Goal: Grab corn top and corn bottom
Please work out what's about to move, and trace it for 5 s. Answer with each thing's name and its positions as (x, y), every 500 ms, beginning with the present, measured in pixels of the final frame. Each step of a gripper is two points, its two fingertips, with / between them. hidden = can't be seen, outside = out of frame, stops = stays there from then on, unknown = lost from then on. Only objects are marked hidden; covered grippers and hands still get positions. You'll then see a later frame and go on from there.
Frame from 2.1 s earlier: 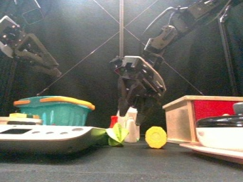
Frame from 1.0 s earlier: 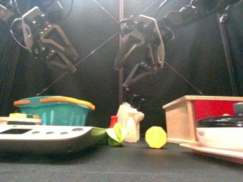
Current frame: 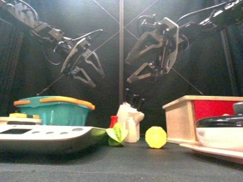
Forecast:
teal basket with orange handles: (54, 113) (54, 113) (54, 113) (55, 111) (50, 113) (49, 113) stops
small red bottle: (114, 129) (114, 129) (114, 129) (114, 129) (114, 129) (114, 129) (115, 128) (118, 131) (120, 137) stops
left gripper: (104, 77)/(95, 86) (109, 90)/(99, 98) (114, 104)/(103, 109) (116, 112)/(105, 115) (119, 107)/(109, 111) (118, 112)/(108, 114) (118, 122)/(108, 124) (119, 124)/(111, 127) (119, 125)/(111, 127) (118, 129)/(109, 131) (117, 133)/(108, 134)
right gripper: (126, 62)/(128, 81) (132, 64)/(133, 82) (138, 66)/(138, 84) (139, 66)/(138, 84) (139, 66)/(138, 84) (139, 66)/(138, 84) (138, 67)/(138, 85) (138, 68)/(138, 86) stops

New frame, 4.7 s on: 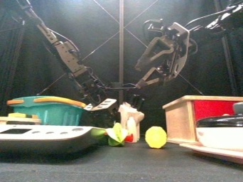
yellow toy corn top half: hidden hidden hidden hidden (111, 118) (93, 105) (78, 95) (72, 96) (70, 97) (69, 98) (68, 99)
left gripper: (117, 132)/(107, 133) (117, 134)/(108, 135) (115, 134)/(108, 135) (114, 131)/(107, 132) (115, 119)/(107, 117) (98, 106)/(90, 104) (82, 96)/(76, 94) (76, 98)/(70, 95) (74, 99)/(68, 96) (73, 100)/(67, 97) (73, 101)/(66, 98)
right gripper: (137, 69)/(137, 87) (137, 69)/(137, 87) (137, 69)/(137, 87) (136, 70)/(137, 88) (136, 71)/(137, 89) (148, 87)/(151, 94) (156, 104)/(163, 105) (151, 120)/(168, 131) (149, 129)/(167, 139) (147, 138)/(167, 148) (149, 138)/(165, 148)

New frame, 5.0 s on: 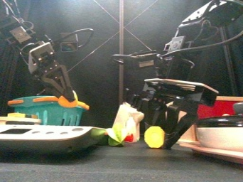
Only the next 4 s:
yellow toy corn bottom half: (155, 137) (153, 133) (153, 136) (165, 138) (173, 137) (170, 137) (165, 137) (163, 133) (162, 126)
right gripper: (149, 138)/(165, 148) (148, 135)/(163, 143) (147, 136)/(161, 143) (150, 136)/(164, 145) (152, 124)/(167, 131) (153, 120)/(169, 127) (154, 129)/(174, 137) (156, 131)/(175, 139) (158, 126)/(173, 135)

